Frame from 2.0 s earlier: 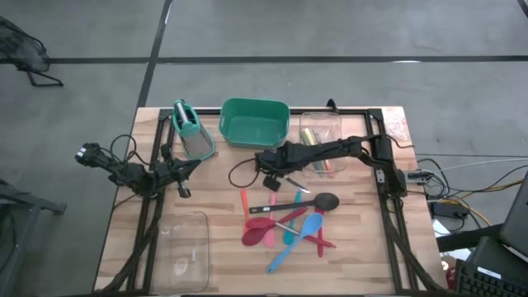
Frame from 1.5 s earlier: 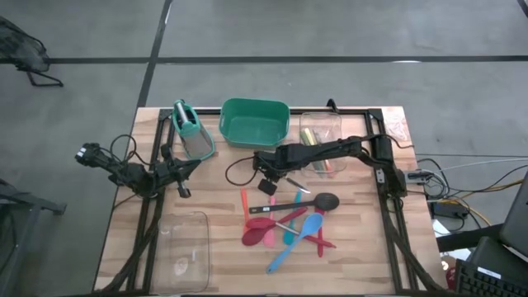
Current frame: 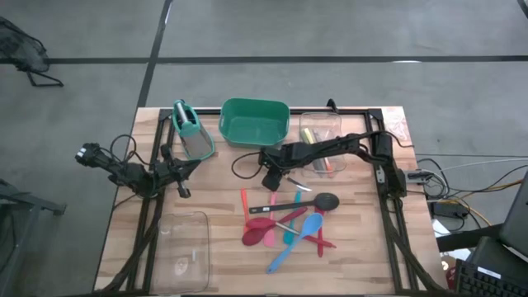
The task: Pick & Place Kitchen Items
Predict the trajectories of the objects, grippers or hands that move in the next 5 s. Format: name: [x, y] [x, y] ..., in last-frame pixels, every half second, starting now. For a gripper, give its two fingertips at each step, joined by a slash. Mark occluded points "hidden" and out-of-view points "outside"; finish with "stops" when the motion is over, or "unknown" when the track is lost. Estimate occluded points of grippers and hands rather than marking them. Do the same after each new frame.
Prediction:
yellow-handled knife: [291, 180] [289, 181] [285, 178] [291, 164] [311, 150] [322, 150] stops
robot's right gripper: [272, 175]/[274, 171] [272, 175]/[273, 172] [263, 171]/[264, 168] [274, 150]/[276, 147] [296, 131]/[299, 128] [313, 135]/[316, 133] [310, 138]/[315, 135] [298, 141]/[306, 134] [292, 151]/[300, 141] [286, 173]/[291, 160] [295, 208]/[295, 196]

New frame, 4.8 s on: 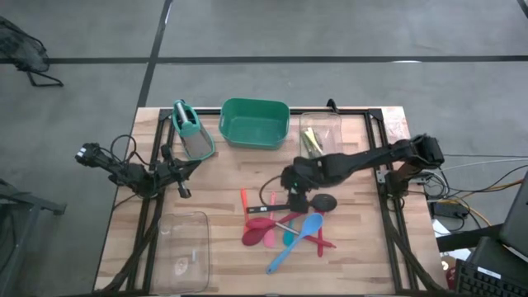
blue spoon: [297, 241] [297, 241] [297, 241] [297, 241] [289, 237] [285, 231] [283, 223] [281, 212] [277, 174] [270, 146] [264, 134]
robot's right gripper: [288, 197]/[289, 185] [300, 219]/[300, 207] [310, 223]/[310, 212] [316, 223]/[316, 214] [316, 219]/[316, 218] [311, 215]/[311, 215] [312, 213]/[312, 213] [310, 205]/[310, 205] [310, 172]/[310, 172] [300, 131]/[300, 131] [283, 121]/[284, 121]

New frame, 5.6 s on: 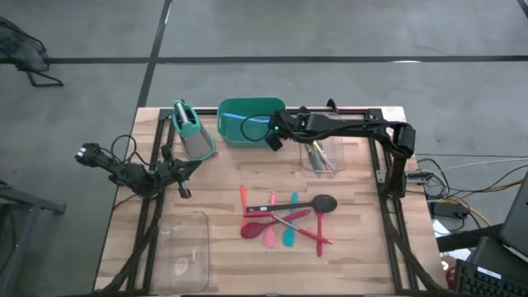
robot's right gripper: [281, 126]/[282, 126] [278, 133]/[284, 127] [272, 159]/[278, 149] [272, 206]/[274, 191] [275, 221]/[278, 208] [279, 224]/[283, 211] [280, 226]/[284, 213] [280, 227]/[283, 215] [281, 228]/[285, 216] [286, 225]/[289, 214] [284, 224]/[288, 215]

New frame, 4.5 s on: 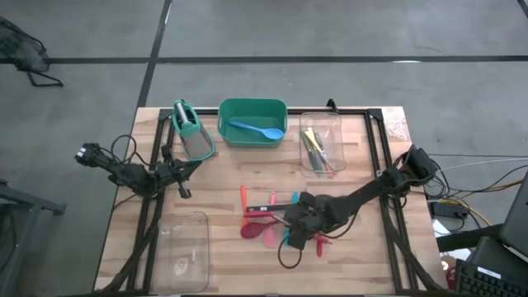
red slotted spoon with steel shaft: [285, 225] [285, 225] [285, 225] [285, 224] [282, 221] [272, 218] [262, 205] [248, 194] [234, 185] [229, 184] [229, 190]
robot's left gripper: [201, 162]/[201, 163] [201, 162]/[201, 163] [201, 162]/[201, 163] [201, 162]/[201, 163] [201, 162]/[201, 163] [201, 162]/[201, 162] [201, 170]/[201, 170] [202, 175]/[202, 179] [213, 178]/[212, 188] [229, 181]/[230, 192] [235, 183]/[235, 194]
robot's right gripper: [286, 225]/[289, 214] [284, 224]/[288, 215] [283, 227]/[286, 217] [288, 227]/[290, 220] [290, 223]/[290, 221] [278, 220]/[278, 217] [270, 207]/[271, 205] [258, 192]/[260, 190] [239, 187]/[241, 184] [238, 190]/[239, 188] [237, 193]/[238, 190]

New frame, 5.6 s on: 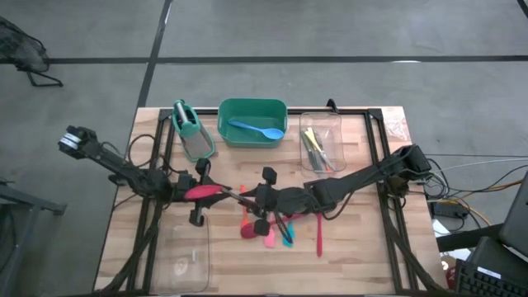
red slotted spoon with steel shaft: [229, 196] [210, 201] [194, 217] [188, 237] [190, 240] [191, 241] stops
robot's left gripper: [230, 189]/[230, 192] [215, 188]/[215, 191] [196, 209]/[197, 211] [192, 229]/[192, 231] [195, 230]/[196, 233] [195, 234]/[197, 236] [192, 235]/[195, 240] [193, 234]/[194, 242] [216, 228]/[214, 239] [224, 247]/[219, 260] [230, 256]/[225, 268]
robot's right gripper: [238, 202]/[239, 196] [259, 216]/[261, 205] [264, 224]/[265, 215] [269, 222]/[270, 217] [269, 221]/[270, 218] [272, 220]/[273, 218] [273, 222]/[274, 216] [272, 223]/[274, 215] [276, 227]/[276, 218] [277, 228]/[277, 220] [277, 224]/[277, 215]

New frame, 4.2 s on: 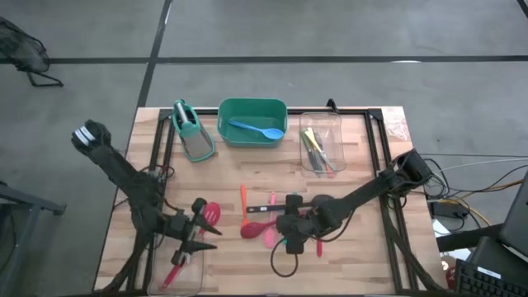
dark red silicone slotted spoon: [272, 224] [272, 224] [272, 224] [271, 225] [269, 219] [266, 200] [263, 207] [261, 200] [261, 199] [262, 200] [262, 203]
robot's left gripper: [221, 234]/[217, 247] [228, 252]/[222, 265] [230, 255]/[224, 268] [230, 255]/[225, 268] [231, 255]/[226, 268] [235, 237]/[234, 249] [249, 208]/[250, 219] [254, 199]/[255, 209] [258, 198]/[260, 208] [263, 193]/[266, 203] [264, 198]/[265, 200]
robot's right gripper: [279, 227]/[279, 219] [276, 226]/[276, 218] [278, 224]/[278, 215] [279, 226]/[279, 219] [273, 224]/[273, 222] [271, 203]/[272, 201] [266, 209]/[268, 206] [263, 202]/[264, 199] [263, 200]/[265, 197] [262, 201]/[264, 198] [260, 207]/[261, 204]

